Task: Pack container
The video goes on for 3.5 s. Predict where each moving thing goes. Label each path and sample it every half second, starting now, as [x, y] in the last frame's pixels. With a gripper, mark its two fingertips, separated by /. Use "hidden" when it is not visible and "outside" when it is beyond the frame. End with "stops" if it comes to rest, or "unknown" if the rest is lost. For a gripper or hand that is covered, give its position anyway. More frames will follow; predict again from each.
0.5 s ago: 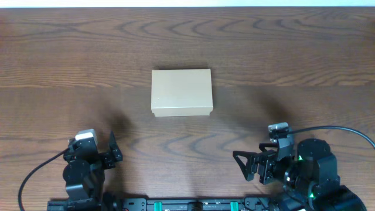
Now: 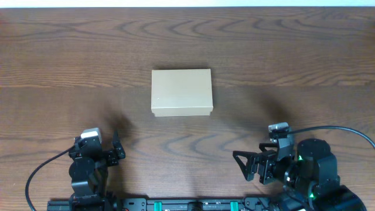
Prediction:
robot's right gripper: [234, 154]/[259, 146] [234, 154]/[259, 146] [235, 153]/[260, 146] [243, 156]/[271, 143] [236, 161]/[261, 147] stops

